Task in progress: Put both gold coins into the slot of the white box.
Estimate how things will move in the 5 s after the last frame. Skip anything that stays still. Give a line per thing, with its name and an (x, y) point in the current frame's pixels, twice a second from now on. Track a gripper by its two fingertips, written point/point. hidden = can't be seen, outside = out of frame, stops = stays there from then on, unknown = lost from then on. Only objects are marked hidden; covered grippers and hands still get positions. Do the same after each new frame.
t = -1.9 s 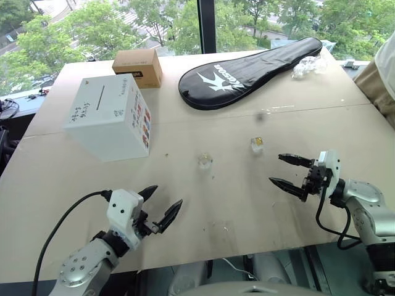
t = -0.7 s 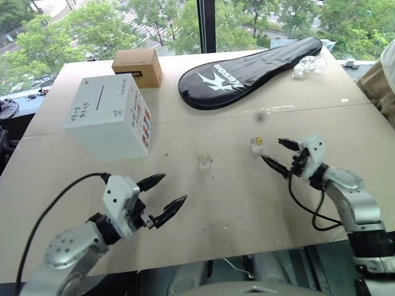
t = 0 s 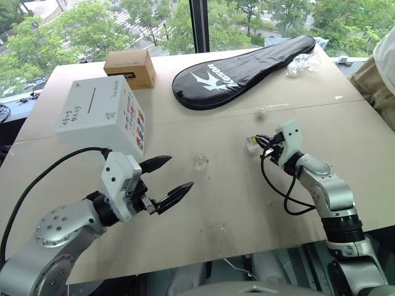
gold coin: (254, 141) (254, 141) (250, 140) (229, 121) (212, 115) (206, 120) (205, 120) (206, 121) (209, 122) hidden (120, 68)
left gripper: (172, 157)/(194, 182) (172, 157)/(194, 181) (174, 157)/(196, 182) (178, 128)/(185, 134) (191, 116)/(193, 114) (201, 120)/(203, 118) (199, 121)/(200, 119) (200, 122)/(201, 120) (202, 123)/(204, 122) (207, 127)/(208, 127) (134, 80)/(136, 80)
right gripper: (256, 135)/(255, 139) (255, 136)/(249, 141) (252, 139)/(250, 142) (230, 120)/(229, 122) (212, 113)/(212, 114) (206, 118)/(206, 120) (205, 118)/(205, 119) (206, 118)/(206, 120) (206, 119)/(206, 121) (202, 118)/(201, 122) (230, 113)/(225, 127)

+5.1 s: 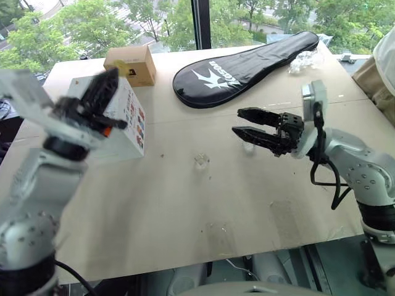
gold coin: (120, 68) (89, 86) (84, 100) (80, 102) hidden hidden hidden hidden hidden hidden hidden
gold coin: (201, 158) (201, 157) (201, 157) (201, 157) (199, 157) (197, 156) (196, 155) (195, 151) (178, 127) (169, 125) (170, 125)
left gripper: (116, 68)/(117, 68) (86, 84)/(88, 84) (82, 99)/(84, 100) (80, 104)/(81, 105) (99, 128)/(105, 131) (124, 158)/(135, 164) (129, 182)/(143, 191) (125, 179)/(140, 187) (143, 143)/(148, 142) (158, 125)/(160, 122) (164, 126)/(165, 124)
right gripper: (238, 112)/(231, 128) (226, 95)/(221, 120) (224, 94)/(218, 119) (227, 91)/(222, 115) (223, 109)/(216, 130) (218, 132)/(210, 150) (200, 147)/(193, 162) (195, 147)/(193, 152) (177, 124)/(176, 126) (168, 122)/(168, 124) (169, 121)/(169, 123)

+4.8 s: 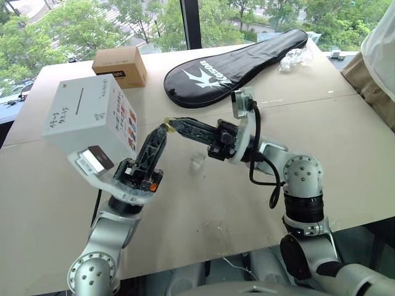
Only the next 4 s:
gold coin: (170, 125) (171, 125) hidden (98, 60) (83, 80) (70, 101) (72, 104) hidden hidden
left gripper: (164, 125)/(165, 123) (165, 126)/(166, 125) (167, 128)/(168, 127) (124, 88)/(125, 88) (80, 79)/(82, 80) (68, 100)/(69, 100) (65, 103)/(75, 100) (74, 113)/(101, 106) (152, 147)/(181, 161)
right gripper: (169, 121)/(169, 123) (169, 121)/(169, 123) (168, 117)/(165, 121) (194, 105)/(188, 116) (210, 93)/(203, 110) (207, 87)/(201, 108) (207, 88)/(202, 109) (218, 98)/(212, 118) (254, 135)/(249, 149)

